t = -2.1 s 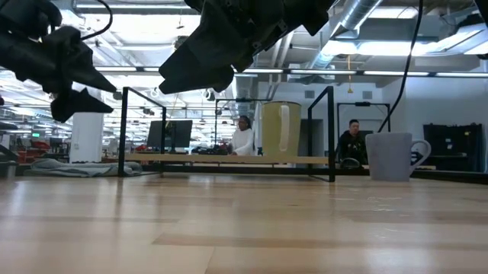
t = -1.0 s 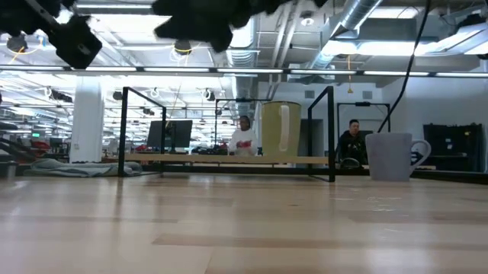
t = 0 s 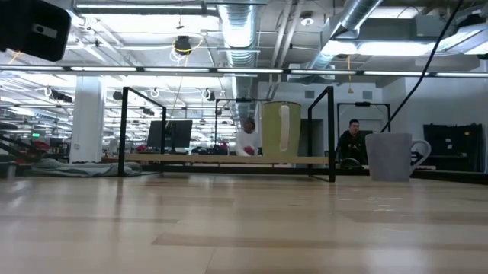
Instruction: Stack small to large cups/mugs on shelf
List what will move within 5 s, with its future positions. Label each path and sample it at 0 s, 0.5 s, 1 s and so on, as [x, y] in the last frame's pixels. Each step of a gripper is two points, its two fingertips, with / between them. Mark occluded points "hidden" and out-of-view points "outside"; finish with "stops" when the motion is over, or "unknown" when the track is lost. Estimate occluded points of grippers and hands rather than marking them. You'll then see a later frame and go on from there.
robot's left gripper: outside outside outside outside outside outside [56, 73]/outside [45, 73]/outside outside [9, 86]/outside outside

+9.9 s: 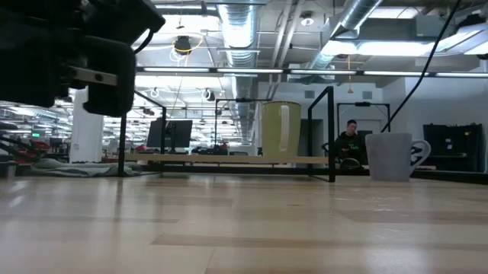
green mug with white handle: hidden [82, 110] [203, 103] [258, 86] [255, 89] [239, 99] [226, 105] [231, 123] [239, 130] [230, 131] [229, 131]
robot's left gripper: outside [104, 96]/[88, 93] [200, 98]/[193, 96] [227, 69]/[226, 67] [230, 77]/[231, 75] [221, 83]/[224, 82] [209, 88]/[212, 87] [222, 108]/[226, 107] [228, 116]/[232, 116] [220, 118]/[224, 117] [220, 118]/[224, 117]
robot's right gripper: outside outside outside outside [389, 18]/[397, 23] [397, 19]/[402, 26] [403, 15]/[405, 23] [410, 15]/[409, 23] [416, 13]/[413, 22] [422, 9]/[416, 19] [423, 10]/[416, 20]

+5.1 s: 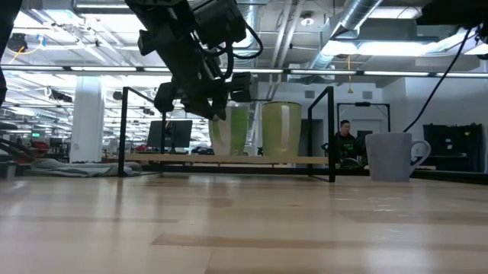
robot's left gripper: [220, 118]/[224, 118] [219, 121]/[227, 120] [222, 122]/[227, 121] [223, 122]/[231, 121] [224, 123]/[231, 122] [221, 124]/[235, 122] [218, 124]/[240, 121] [215, 125]/[237, 123] [213, 133]/[238, 129] [191, 128]/[209, 126] [180, 122]/[176, 134]
robot's right gripper: [423, 10]/[417, 21] [424, 14]/[417, 24] [425, 15]/[418, 25] [433, 10]/[422, 21] [433, 10]/[422, 21] [433, 10]/[422, 21] [433, 10]/[422, 21] [433, 10]/[422, 21] [439, 20]/[427, 31] [443, 30]/[430, 38] [438, 28]/[427, 38]

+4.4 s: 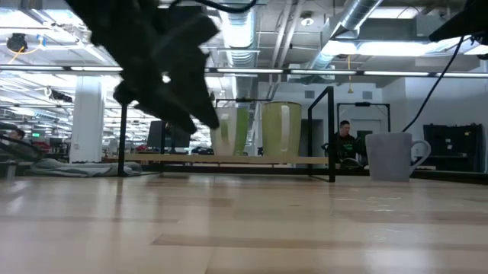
robot's left gripper: [197, 130]/[216, 126] [178, 123]/[176, 133] [168, 120]/[163, 132] [144, 122]/[132, 119] [141, 86]/[126, 78] [149, 72]/[140, 67] [146, 66]/[145, 63] [136, 73]/[142, 73] [124, 79]/[135, 81] [108, 98]/[121, 102] [108, 102]/[120, 105]
robot's right gripper: [443, 30]/[430, 38] [440, 28]/[429, 38] [430, 36]/[422, 42] [418, 45]/[416, 49] [428, 74]/[432, 77] [427, 75]/[432, 79] [426, 76]/[432, 80] [426, 76]/[432, 80] [426, 76]/[432, 80] [425, 76]/[433, 80] [437, 97]/[447, 99]

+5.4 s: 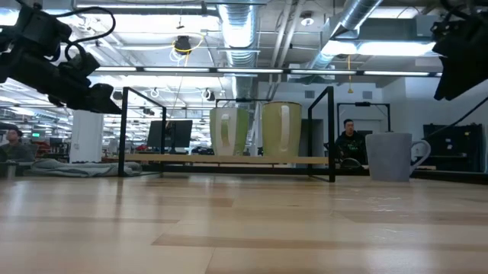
light gray mug: [393, 157] [393, 157] [393, 157] [393, 157] [393, 157] [391, 157] [385, 157] [384, 157] [384, 157] [383, 154] [381, 148]
robot's left gripper: [108, 109]/[120, 112] [109, 111]/[121, 112] [109, 112]/[121, 114] [106, 117]/[118, 119] stops
robot's right gripper: [436, 100]/[448, 99] [440, 100]/[449, 98] [429, 108]/[438, 106] [426, 127]/[430, 127] [419, 143]/[422, 143] [413, 145]/[416, 145] [403, 145]/[408, 145] [402, 145]/[410, 144] [410, 152]/[418, 150] [405, 151]/[411, 150] [407, 150]/[409, 150]

